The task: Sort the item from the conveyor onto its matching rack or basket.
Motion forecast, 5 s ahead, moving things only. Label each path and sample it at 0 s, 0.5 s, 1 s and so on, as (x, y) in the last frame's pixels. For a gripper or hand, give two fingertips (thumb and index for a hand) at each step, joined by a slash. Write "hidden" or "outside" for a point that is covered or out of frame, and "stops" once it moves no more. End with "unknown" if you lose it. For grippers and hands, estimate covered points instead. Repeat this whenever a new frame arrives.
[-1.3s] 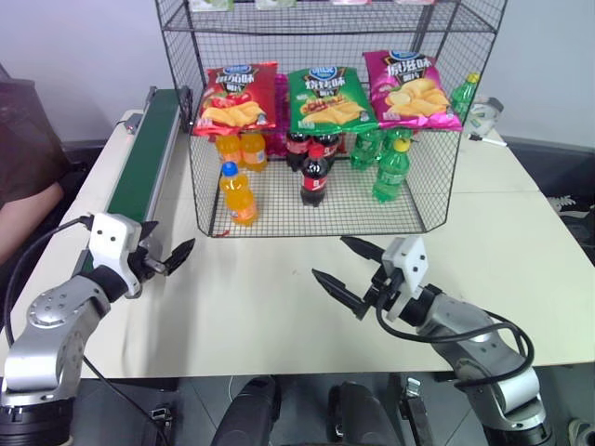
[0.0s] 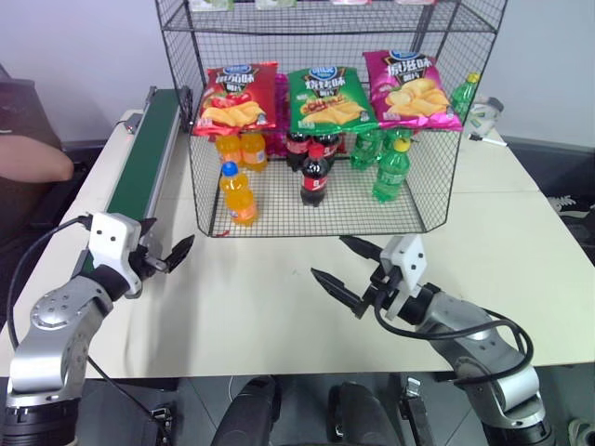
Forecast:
orange soda bottle with blue cap: (239, 195) (239, 195) (212, 183) (140, 125) (128, 89) (141, 97) (134, 114) (123, 136) (111, 163) (105, 182) (100, 198)
left gripper: (156, 218)/(194, 235) (157, 218)/(195, 234) (155, 218)/(194, 233) (140, 213)/(183, 224) (110, 207)/(160, 211) (88, 210)/(143, 210) (69, 211)/(125, 209) (64, 213)/(121, 209) (56, 213)/(111, 209) (58, 208)/(109, 202) (64, 201)/(109, 195)
right gripper: (311, 269)/(339, 237) (310, 274)/(338, 242) (306, 275)/(334, 243) (301, 269)/(330, 236) (301, 264)/(331, 233) (302, 268)/(331, 237) (300, 271)/(329, 239) (297, 271)/(326, 240) (296, 268)/(325, 236) stops
human hand: outside (152, 170)/(178, 169) (176, 162)/(204, 158) (107, 97)/(132, 90) (102, 61)/(123, 58) (85, 88)/(103, 80) outside outside outside outside outside

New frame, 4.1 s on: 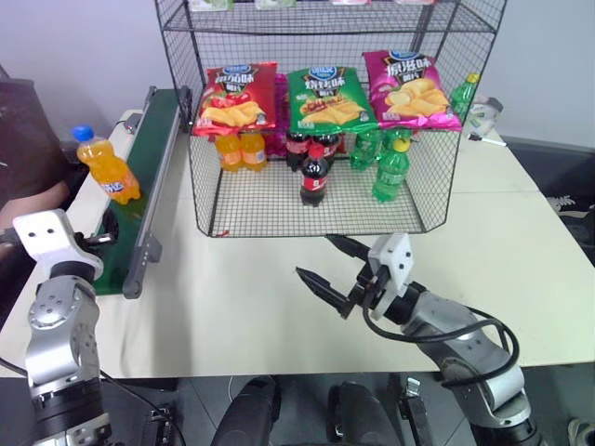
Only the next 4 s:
orange soda bottle with blue cap: (109, 168) (104, 185) (99, 202) (148, 194) (227, 179) (243, 189) (240, 195) stops
left gripper: (54, 213)/(109, 208) (59, 206)/(109, 201) (65, 200)/(109, 193) (125, 180)/(165, 176) (210, 167)/(244, 167) (227, 175)/(258, 175) (214, 177)/(255, 181) (201, 177)/(240, 188) (183, 189)/(218, 203)
right gripper: (296, 268)/(324, 235) (295, 266)/(324, 234) (294, 264)/(323, 232) (294, 262)/(324, 231) (305, 259)/(336, 230) (315, 255)/(348, 227) (315, 252)/(348, 225) (312, 254)/(345, 226) (309, 254)/(341, 225)

